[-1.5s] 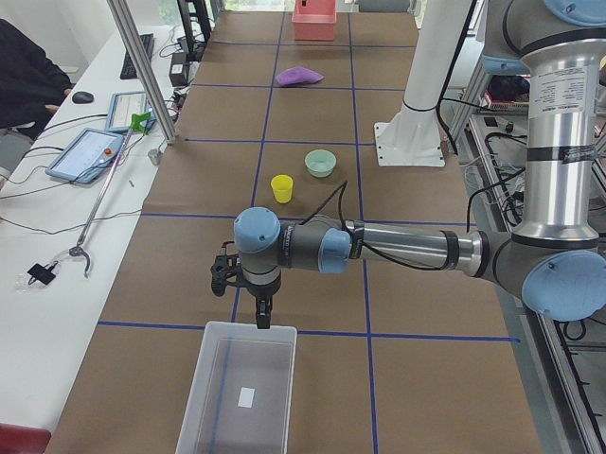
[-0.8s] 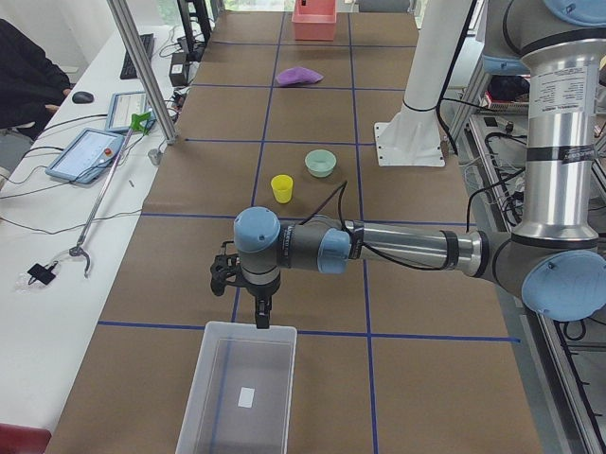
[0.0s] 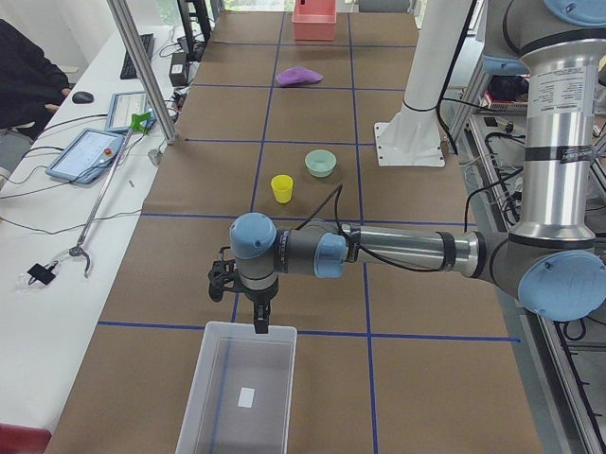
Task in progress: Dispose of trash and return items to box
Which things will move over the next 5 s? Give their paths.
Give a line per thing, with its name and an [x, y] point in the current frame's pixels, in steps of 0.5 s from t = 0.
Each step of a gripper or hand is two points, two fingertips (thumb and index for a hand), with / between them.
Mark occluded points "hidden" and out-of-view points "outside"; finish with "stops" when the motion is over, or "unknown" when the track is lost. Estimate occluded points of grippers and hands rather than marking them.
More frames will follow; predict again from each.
yellow cup: [282, 188] [282, 188] [282, 188] [282, 188] [282, 188] [282, 188] [282, 188] [282, 187] [283, 182] [277, 192] [257, 240]
robot's left gripper: [264, 328]/[266, 294] [263, 328]/[265, 295] [248, 308]/[253, 276] [247, 237]/[249, 208] [270, 203]/[266, 179] [282, 203]/[278, 182] [285, 202]/[281, 182] [286, 200]/[282, 185] [285, 195]/[284, 194] [281, 182]/[281, 181] [250, 207]/[250, 207]

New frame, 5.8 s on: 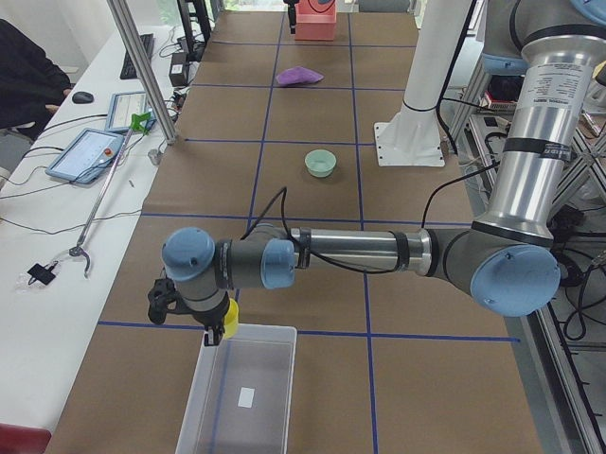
yellow cup: [223, 319] hidden hidden hidden [244, 360] stops
purple cloth: [298, 76] [298, 76] [298, 76] [298, 76] [298, 76] [298, 76] [298, 76] [293, 72] [287, 69] [283, 58] [284, 35]
robot's left gripper: [222, 335]/[222, 334] [233, 392]/[233, 391] [238, 394]/[238, 393] [245, 373]/[245, 372] [250, 372]/[248, 352] [244, 371]/[244, 335] [222, 374]/[225, 336] [206, 351]/[209, 313] [210, 276]/[209, 243] [237, 225]/[232, 198] [268, 195]/[262, 172]
robot's right gripper: [294, 33]/[293, 26] [297, 49]/[295, 41] [297, 53]/[295, 44] [297, 54]/[295, 44] [296, 54]/[294, 45] [295, 58]/[293, 48] [296, 69]/[293, 58] [300, 74]/[297, 64] [295, 69]/[295, 68] [285, 46]/[285, 46] [284, 17]/[284, 16]

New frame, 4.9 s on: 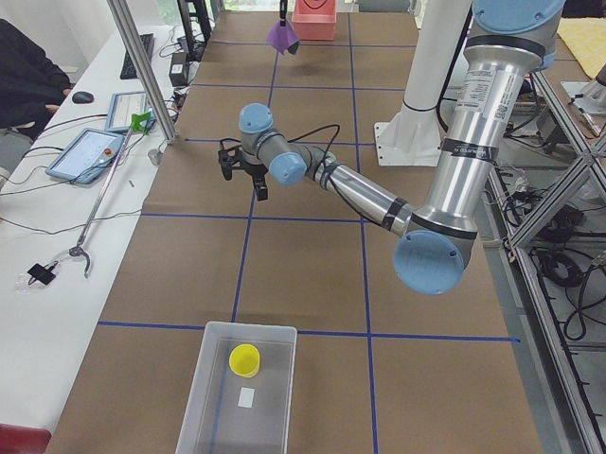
pale green bowl: hidden hidden hidden [320, 163] [307, 156] [295, 150] [281, 154] [264, 183] [248, 217] [239, 286] [231, 354]
purple cloth: [282, 38] [289, 26] [296, 14] [303, 3] [307, 3] [311, 4] [314, 6] [315, 13] [315, 19] stops
seated person's hand: [54, 106]/[60, 109] [54, 106]/[60, 109] [54, 106]/[60, 109] [54, 106]/[60, 109] [54, 106]/[60, 109] [54, 106]/[60, 109] [53, 103]/[58, 107] [48, 95]/[52, 100] [44, 88]/[47, 95] outside outside
robot's left gripper: [261, 200]/[255, 177] [290, 181]/[284, 161] [313, 183]/[309, 164] [326, 182]/[322, 166] [325, 172]/[325, 172] [311, 161]/[311, 160] [285, 161]/[285, 161] [264, 176]/[264, 176] [249, 235]/[249, 234] [240, 333]/[240, 332] [232, 402]/[231, 401]
robot's right gripper: [284, 24]/[284, 23] outside outside outside outside outside outside outside outside [296, 3]/outside [297, 13]/[298, 6]

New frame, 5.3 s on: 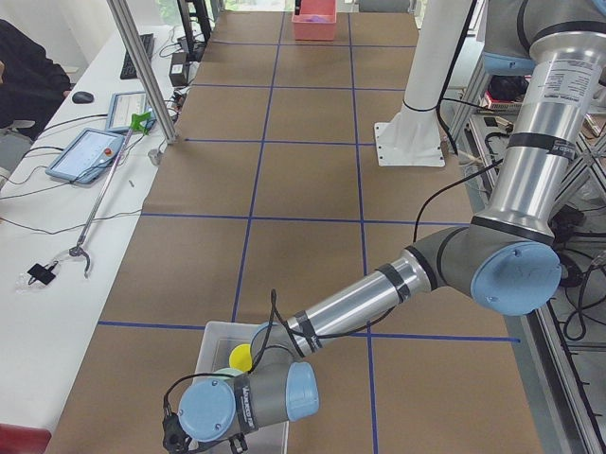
pale green bowl: [225, 395] hidden hidden hidden [248, 432] stops
robot's left gripper: [236, 421]/[235, 421] [251, 444]/[251, 443] outside/[242, 435] [213, 438]/[203, 395] [178, 363]/[176, 322] [192, 304]/[195, 268] [202, 292]/[209, 258] [230, 328]/[236, 294] [243, 343]/[250, 308] [242, 330]/[249, 296] [247, 331]/[254, 297]
robot's right gripper: [298, 14]/[299, 7] [299, 15]/[300, 7] [300, 15]/[301, 7] [302, 14]/[303, 6] [308, 10]/[309, 2] [308, 4]/outside outside outside stops

